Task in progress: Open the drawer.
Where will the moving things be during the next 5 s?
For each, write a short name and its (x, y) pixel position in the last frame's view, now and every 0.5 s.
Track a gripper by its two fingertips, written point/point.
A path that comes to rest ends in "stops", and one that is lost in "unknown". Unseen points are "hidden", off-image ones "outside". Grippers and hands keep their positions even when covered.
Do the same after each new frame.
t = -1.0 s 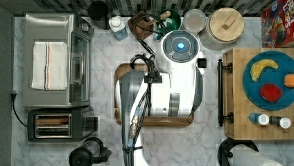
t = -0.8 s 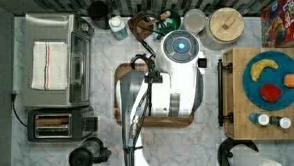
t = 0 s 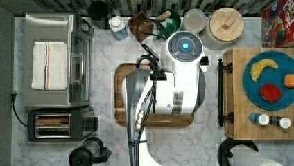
gripper: (178, 83)/(160, 69) (189, 83)/(166, 78) (214, 84)/(191, 82) (228, 87)/(206, 85) (228, 88)/(206, 87) (230, 91)/(209, 90) (233, 94)/(213, 94) (229, 95)/(210, 94) (226, 97)/(207, 95) stops

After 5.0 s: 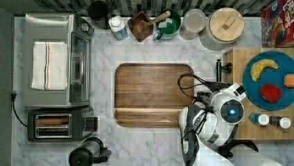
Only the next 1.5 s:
wooden drawer with black handle: (253, 93) (237, 93) (221, 93) (208, 93)
gripper: (224, 96)/(206, 93) (200, 90)/(182, 88) (176, 86)/(158, 86) (176, 86)/(157, 86)

